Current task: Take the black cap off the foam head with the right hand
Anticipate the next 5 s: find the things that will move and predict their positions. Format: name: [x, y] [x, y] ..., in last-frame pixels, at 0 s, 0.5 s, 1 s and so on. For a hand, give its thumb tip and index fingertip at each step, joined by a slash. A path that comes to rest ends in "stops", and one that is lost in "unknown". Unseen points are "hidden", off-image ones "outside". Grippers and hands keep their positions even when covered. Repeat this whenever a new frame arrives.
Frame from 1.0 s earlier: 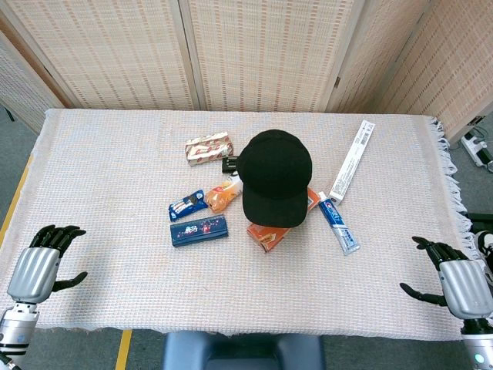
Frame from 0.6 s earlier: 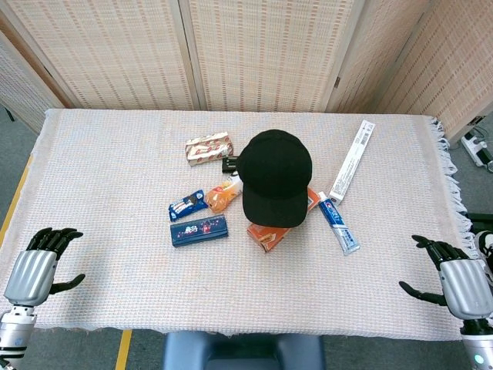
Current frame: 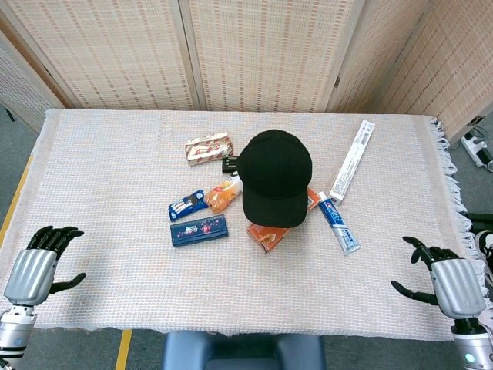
black cap: [275, 177] [275, 177] [275, 177] [275, 177] [277, 174] [277, 155] [288, 137] [324, 124] [353, 163] [352, 190] [353, 200]
left robot hand: [85, 274]/[83, 233] [83, 276]/[82, 234] [82, 274]/[80, 233] [81, 273]/[79, 232] [80, 274]/[77, 233] [82, 277]/[81, 236] [84, 279]/[85, 238] [86, 278]/[88, 237] [91, 281]/[93, 240] stops
right robot hand: [391, 282]/[403, 238] [336, 260]/[338, 226] [298, 236]/[301, 206] [291, 227]/[293, 202] [296, 219]/[298, 195] [304, 184]/[307, 166] [311, 148]/[315, 130] [344, 136]/[347, 113] [375, 175]/[373, 153] [367, 207]/[368, 183] [369, 226]/[376, 193]

